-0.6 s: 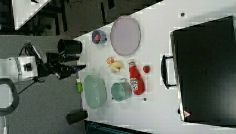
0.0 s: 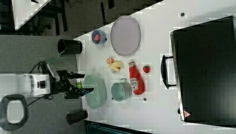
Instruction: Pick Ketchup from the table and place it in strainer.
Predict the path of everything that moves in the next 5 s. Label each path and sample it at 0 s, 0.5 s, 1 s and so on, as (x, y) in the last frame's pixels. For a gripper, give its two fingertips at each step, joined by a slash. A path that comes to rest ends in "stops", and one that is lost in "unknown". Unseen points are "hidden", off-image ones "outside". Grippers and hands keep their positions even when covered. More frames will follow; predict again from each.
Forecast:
red ketchup bottle: (136, 78) (136, 78) (136, 78) (136, 78) (136, 78) (129, 77) (115, 78) (100, 79) (91, 82) (92, 86) (94, 89)
black robot gripper: (84, 76)/(94, 89) (105, 82)/(112, 86) (118, 83)/(124, 84) (125, 82)/(131, 82) (132, 81)/(138, 81) (129, 81)/(134, 80) (115, 81)/(121, 81) (100, 83)/(106, 82) (91, 87)/(96, 87) (92, 91)/(97, 91) (93, 95)/(98, 95)

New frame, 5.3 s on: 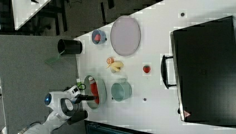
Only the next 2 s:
black robot gripper: (94, 98)/(98, 97) (83, 88)/(87, 86) (83, 76)/(90, 80) (87, 64)/(97, 76) (90, 57)/(101, 74)

